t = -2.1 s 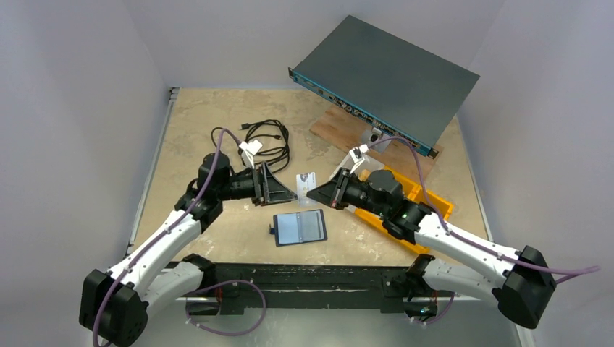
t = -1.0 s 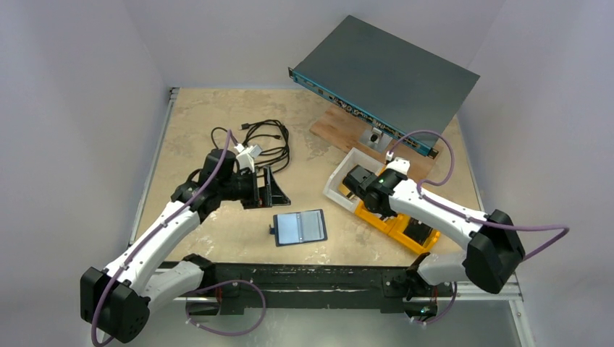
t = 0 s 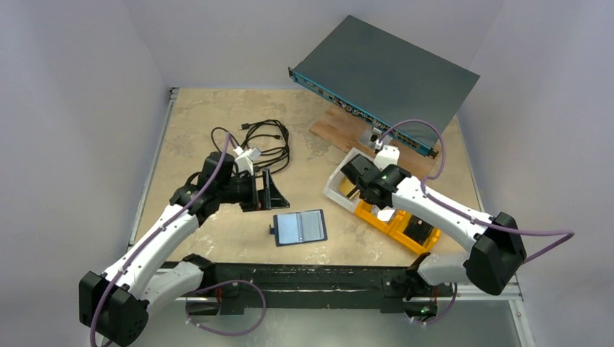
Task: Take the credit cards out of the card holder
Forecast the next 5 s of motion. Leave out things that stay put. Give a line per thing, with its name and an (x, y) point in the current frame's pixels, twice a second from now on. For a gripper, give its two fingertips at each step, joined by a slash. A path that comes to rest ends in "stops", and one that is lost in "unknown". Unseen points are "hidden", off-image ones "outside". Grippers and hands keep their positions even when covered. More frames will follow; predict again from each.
robot's left gripper: (272, 207)/(288, 204) (289, 224)/(302, 225) (305, 220)/(318, 224) (307, 225)/(313, 228) (308, 225)/(308, 225) (308, 226)/(308, 226) (308, 225)/(308, 225) (308, 225)/(308, 225) (288, 228)/(291, 229) (284, 231)/(284, 231) (281, 230)/(281, 230)
robot's right gripper: (373, 192)/(379, 194) (356, 190)/(363, 192) (354, 190)/(362, 192) (351, 192)/(358, 194) (333, 206)/(339, 207) (318, 222)/(323, 223) (317, 227)/(320, 227) (317, 227)/(317, 227) (317, 225)/(317, 225) (307, 223)/(309, 223) (291, 228)/(296, 227)

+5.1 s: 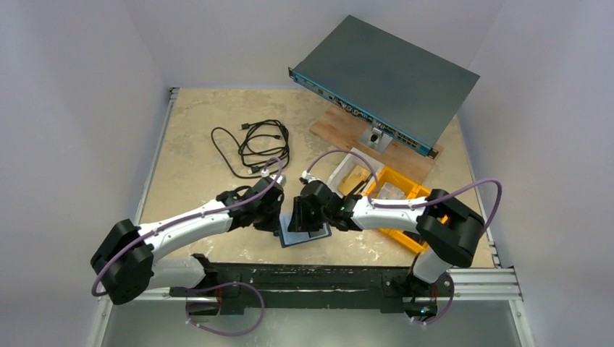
dark blue card holder: (304, 228) (304, 228) (304, 227) (304, 227) (303, 227) (300, 228) (298, 228) (295, 229) (291, 231) (288, 231) (286, 231)
black credit card: (316, 225) (316, 225) (316, 224) (316, 224) (316, 224) (312, 225) (308, 225) (304, 226) (301, 226) (297, 227) (293, 227)
robot's left gripper: (279, 228)/(279, 228) (278, 227)/(279, 227) (300, 223)/(305, 222) (306, 221)/(311, 220) (305, 224)/(310, 223) (305, 224)/(310, 223) (301, 225)/(303, 224) (296, 226)/(298, 225) (296, 229)/(298, 228) (296, 231)/(296, 231) (288, 231)/(288, 231)
robot's right gripper: (289, 229)/(294, 229) (288, 229)/(293, 229) (311, 217)/(319, 218) (322, 219)/(326, 219) (323, 222)/(323, 222) (320, 224)/(320, 224) (315, 224)/(315, 224) (310, 224)/(310, 224) (309, 224)/(309, 224) (309, 225)/(309, 225) (304, 224)/(304, 224)

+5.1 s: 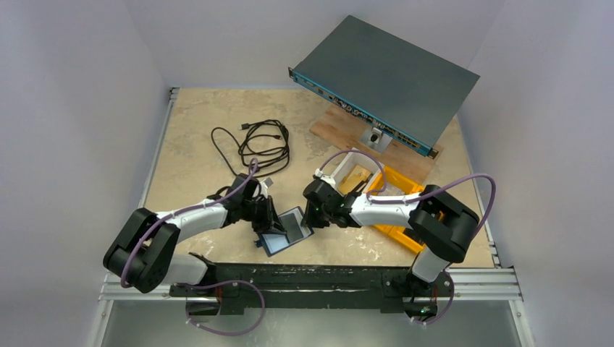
black credit card: (293, 227) (289, 228) (291, 228) (290, 229) (286, 230) (281, 229) stops
robot's left gripper: (286, 232)/(286, 232) (282, 234)/(283, 233) (284, 232)/(285, 231) (285, 235)/(285, 235) (280, 236)/(280, 236) (274, 235)/(274, 235) (266, 236)/(266, 236) (262, 227)/(262, 227) (267, 227)/(271, 225) (270, 229)/(275, 227) (274, 228)/(278, 226)

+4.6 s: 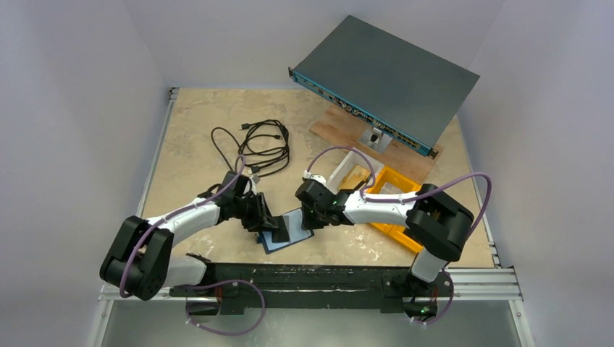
black credit card: (280, 229) (281, 228) (282, 227) (281, 227) (276, 227) (271, 218) (278, 204) (292, 191) (299, 186) hidden hidden
robot's left gripper: (272, 229)/(277, 226) (275, 228)/(278, 226) (276, 224)/(278, 223) (279, 227)/(280, 226) (274, 226)/(274, 226) (265, 220)/(265, 220) (275, 203)/(275, 203) (291, 187)/(291, 187) (295, 186)/(295, 185) (285, 195)/(294, 190) (281, 200)/(292, 195)
robot's right gripper: (303, 227)/(303, 227) (299, 227)/(299, 227) (297, 227)/(297, 227) (297, 227)/(297, 227) (297, 227)/(297, 227) (298, 227)/(303, 227) (291, 197)/(313, 198) (296, 183)/(306, 184) (301, 183)/(301, 183) (323, 181)/(323, 181) (381, 189)/(381, 189)

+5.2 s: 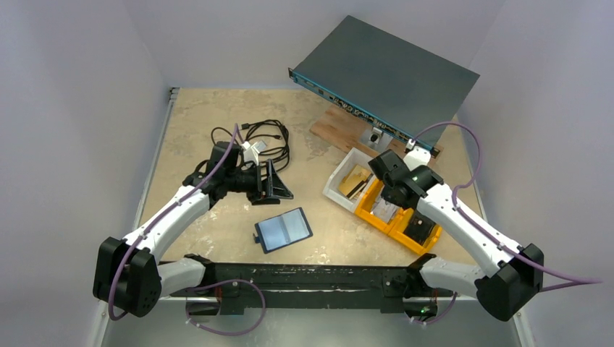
dark blue card holder: (284, 230) (284, 230) (284, 230) (284, 230) (284, 230) (284, 230) (284, 230) (289, 228) (291, 230) (293, 233) (296, 235)
silver credit card: (386, 204) (386, 204) (386, 204) (386, 204) (385, 204) (380, 201) (373, 197) hidden hidden hidden (376, 195)
black credit card: hidden hidden (418, 228) (417, 228) (416, 228) hidden hidden hidden hidden hidden (403, 227)
yellow two-compartment bin: (404, 210) (404, 210) (404, 210) (404, 210) (404, 210) (399, 210) (391, 206) stops
robot's left gripper: (280, 201)/(292, 195) (280, 202)/(291, 197) (280, 202)/(291, 197) (279, 204)/(291, 198) (279, 205)/(292, 200) (283, 223)/(298, 224) (286, 223)/(300, 226) (297, 224)/(298, 224) stops
robot's right gripper: (396, 194)/(396, 194) (415, 206)/(415, 206) (421, 216)/(421, 216) (423, 214)/(427, 220) (404, 200)/(420, 216) (376, 199)/(396, 214) (368, 198)/(387, 212) (352, 203)/(373, 213) (328, 211)/(342, 216) (310, 217)/(317, 218) (306, 220)/(310, 220)

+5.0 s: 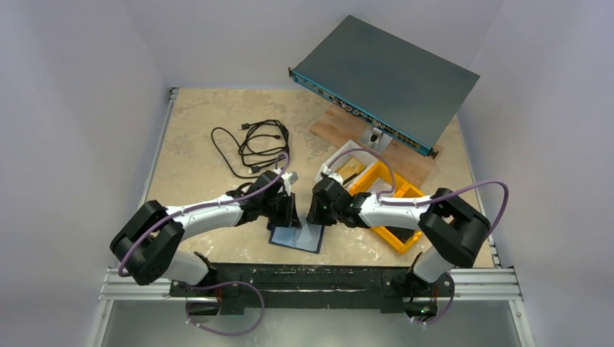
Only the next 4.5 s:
robot's left gripper: (300, 226)/(301, 226) (284, 221)/(288, 221) (273, 218)/(276, 217) (279, 219)/(282, 218) (298, 231)/(309, 235) (304, 234)/(314, 239) (309, 234)/(309, 234) (304, 222)/(304, 222) (306, 225)/(306, 225) (288, 217)/(295, 217)
robot's right gripper: (307, 220)/(310, 220) (303, 220)/(305, 221) (284, 224)/(287, 224) (285, 219)/(290, 219) (324, 212)/(333, 215) (334, 211)/(342, 215) (334, 212)/(342, 215) (321, 220)/(328, 221) (309, 223)/(314, 224) (295, 220)/(300, 221)

